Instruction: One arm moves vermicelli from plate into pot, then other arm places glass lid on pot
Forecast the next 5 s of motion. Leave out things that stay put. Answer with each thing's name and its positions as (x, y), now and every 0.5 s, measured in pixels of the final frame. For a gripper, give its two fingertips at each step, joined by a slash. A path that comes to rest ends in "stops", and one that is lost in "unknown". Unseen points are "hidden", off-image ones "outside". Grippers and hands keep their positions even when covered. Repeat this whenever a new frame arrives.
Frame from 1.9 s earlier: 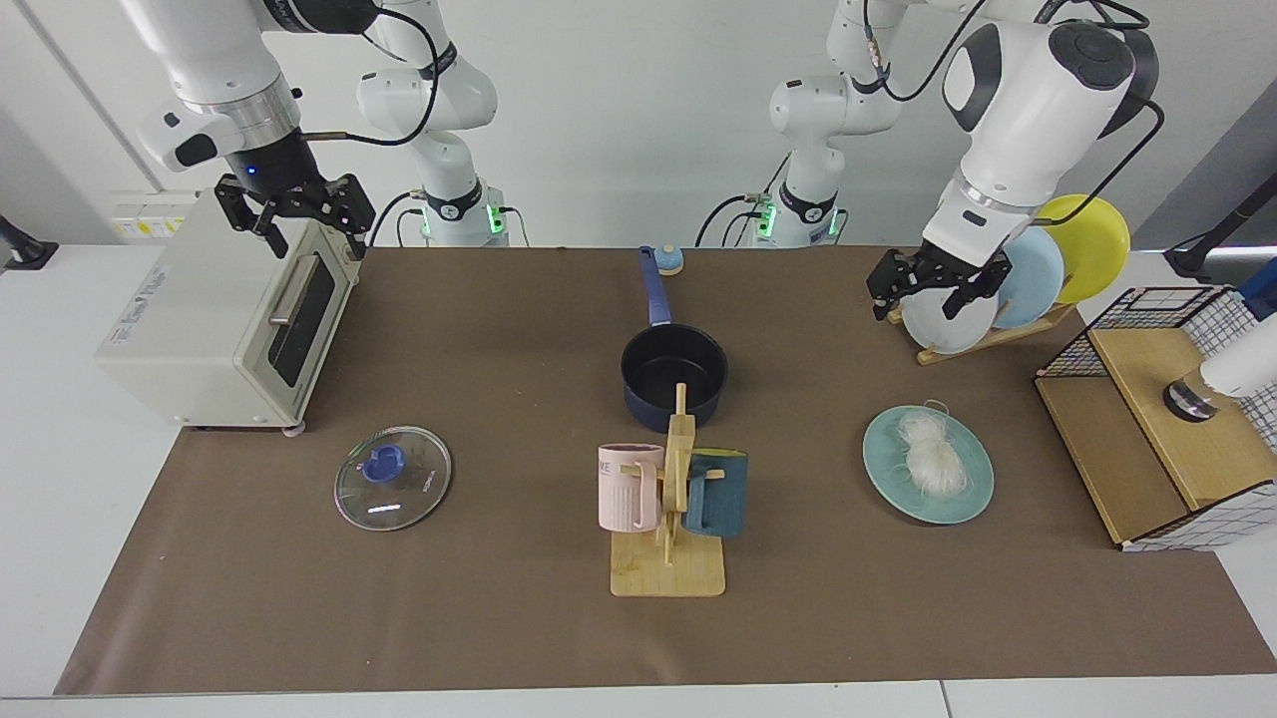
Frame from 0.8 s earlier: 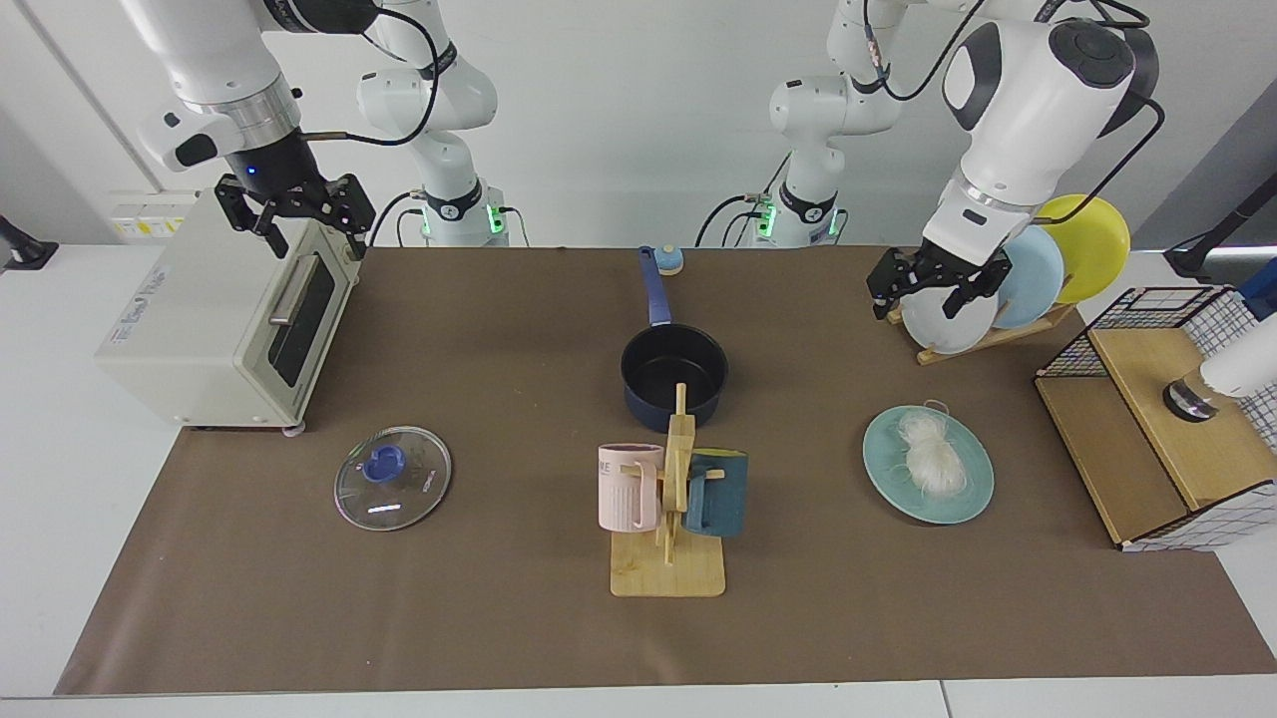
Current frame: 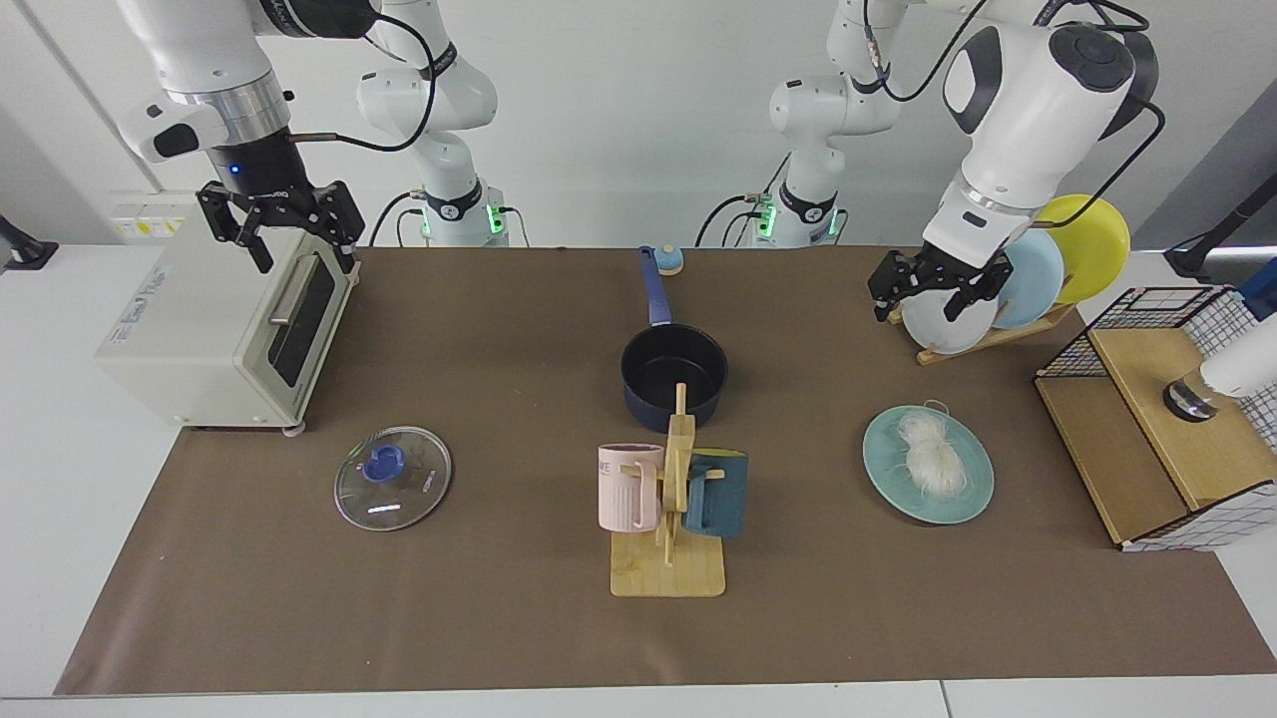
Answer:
white vermicelli bundle: (932, 455) (932, 455) (932, 455) (932, 455) (932, 455) (932, 455) (934, 457) (934, 455) (929, 438) (881, 384) (787, 343)
robot's left gripper: (909, 351)/(972, 353) (911, 381)/(970, 380) (922, 408)/(977, 404) (929, 434)/(979, 424) (931, 453)/(980, 443) (921, 468)/(970, 457) (912, 473)/(963, 465) (913, 474)/(951, 468) (930, 456)/(949, 453) (882, 391)/(903, 387) (753, 329)/(774, 323)
robot's right gripper: (271, 275)/(345, 276) (265, 279)/(338, 280) (277, 329)/(344, 333) (292, 360)/(356, 365) (315, 403)/(376, 408) (326, 438)/(385, 443) (351, 465)/(409, 469) (358, 463)/(414, 466) (362, 464)/(418, 467) (381, 467)/(407, 469) (377, 466)/(403, 468)

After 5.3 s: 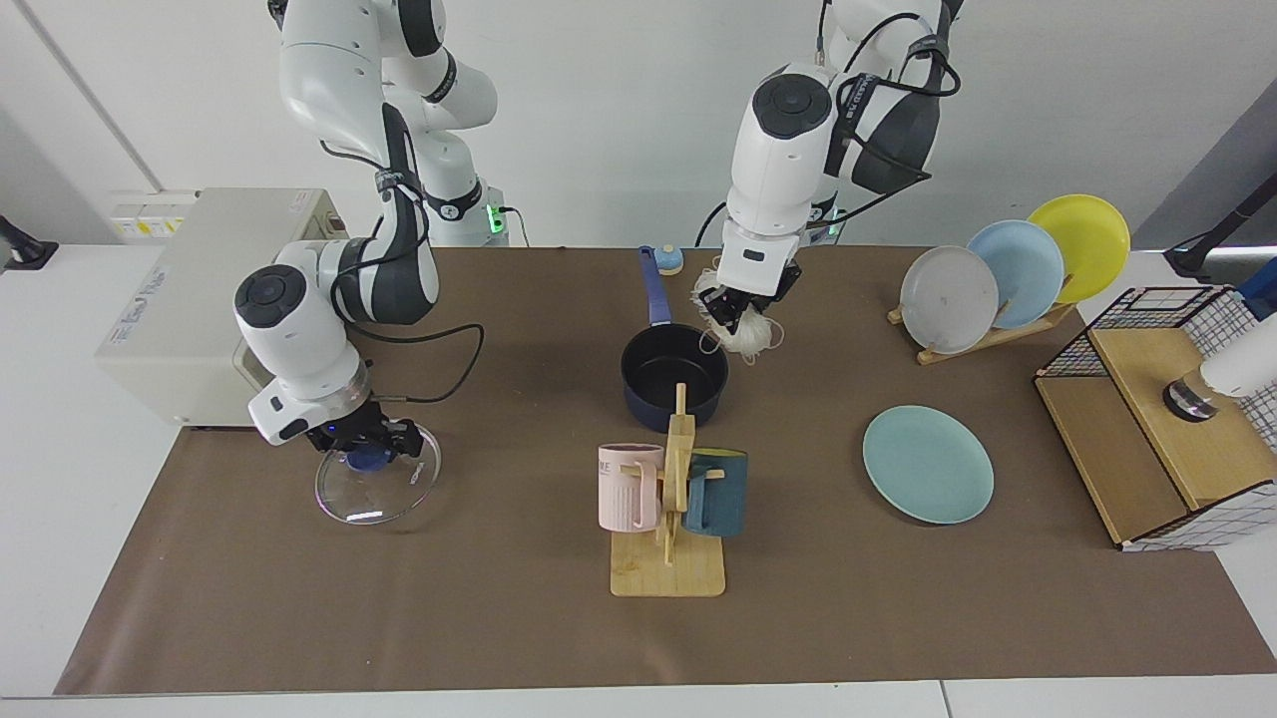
white vermicelli bundle: (736, 321) (691, 337) (684, 346) (683, 358) (680, 378) stops
glass lid with blue knob: (379, 471) (371, 445) (373, 423) (375, 395) (385, 349) (404, 342) (473, 329) (567, 325) (642, 338) (673, 368) (675, 375)
robot's left gripper: (732, 331)/(752, 322) (687, 344)/(705, 335) (681, 360)/(698, 351) (679, 377)/(695, 367) (671, 384)/(688, 374) (677, 391)/(724, 368) (799, 388)/(856, 372) (904, 363)/(964, 356) (874, 341)/(937, 338) (881, 325)/(946, 322) (878, 325)/(943, 322)
robot's right gripper: (371, 462)/(397, 463) (365, 435)/(392, 436) (364, 405)/(393, 405) (366, 363)/(394, 363) (385, 338)/(411, 337) (393, 335)/(419, 335) (459, 322)/(486, 323) (576, 305)/(602, 307) (642, 328)/(667, 333) (663, 363)/(688, 369) (669, 367)/(693, 372)

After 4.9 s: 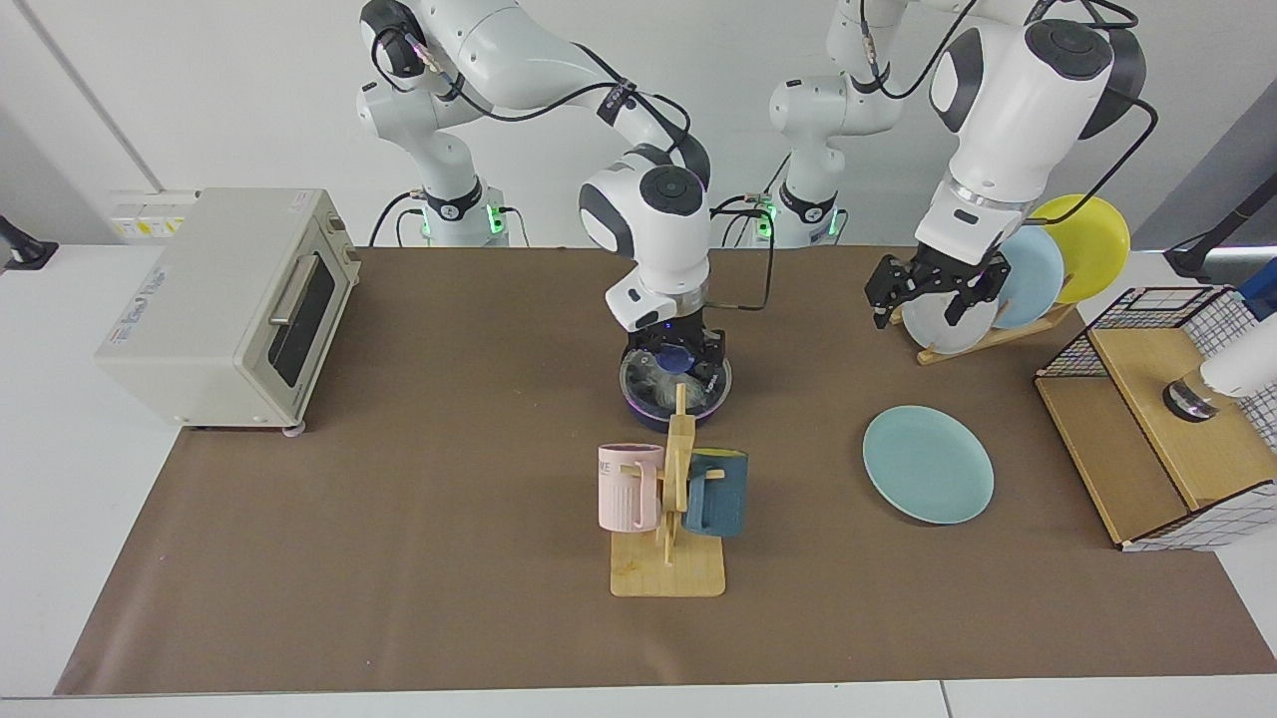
robot's right gripper: (668, 368)/(692, 373) (673, 364)/(697, 368) (669, 359)/(693, 363) (668, 356)/(692, 361) (665, 355)/(690, 359) (666, 354)/(690, 358) (662, 356)/(688, 360) (652, 348)/(706, 354) (634, 341)/(694, 348) (526, 365)/(591, 366) (374, 396)/(444, 392)

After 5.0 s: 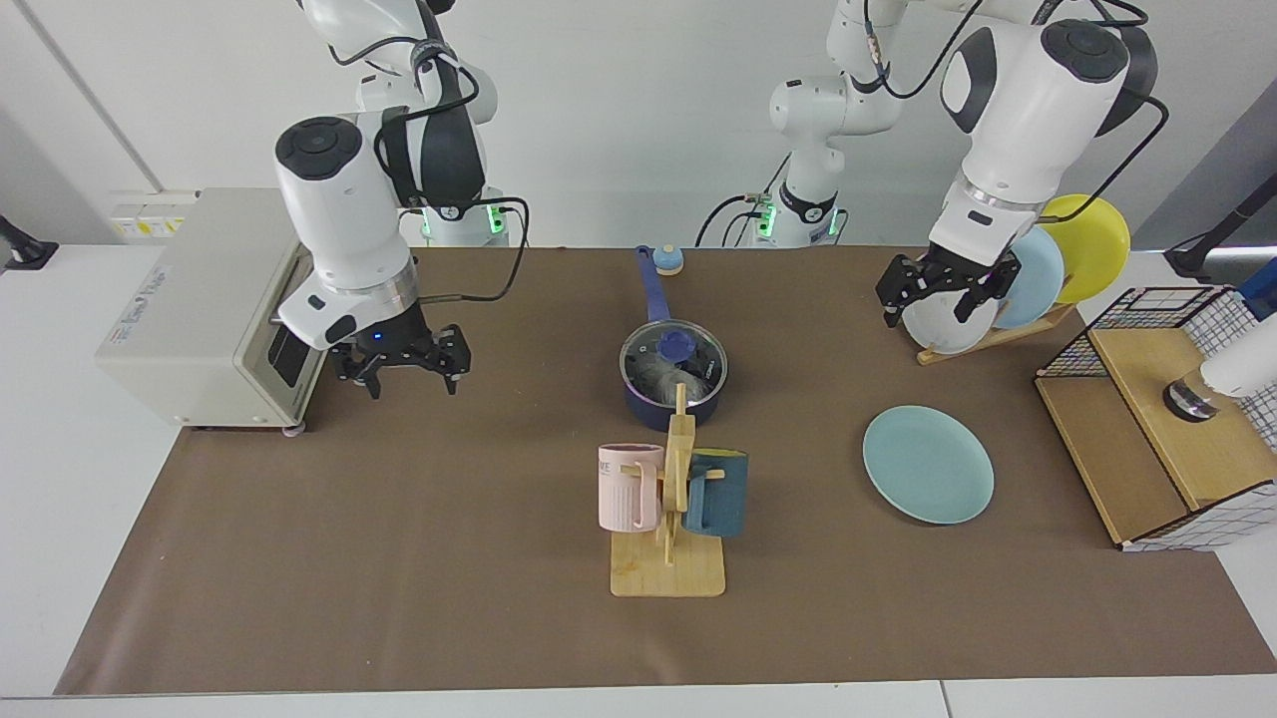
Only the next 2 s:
robot's right gripper: (379, 395)/(449, 391) (357, 393)/(428, 387) (288, 356)/(364, 356) (264, 282)/(337, 284) (243, 270)/(317, 274)

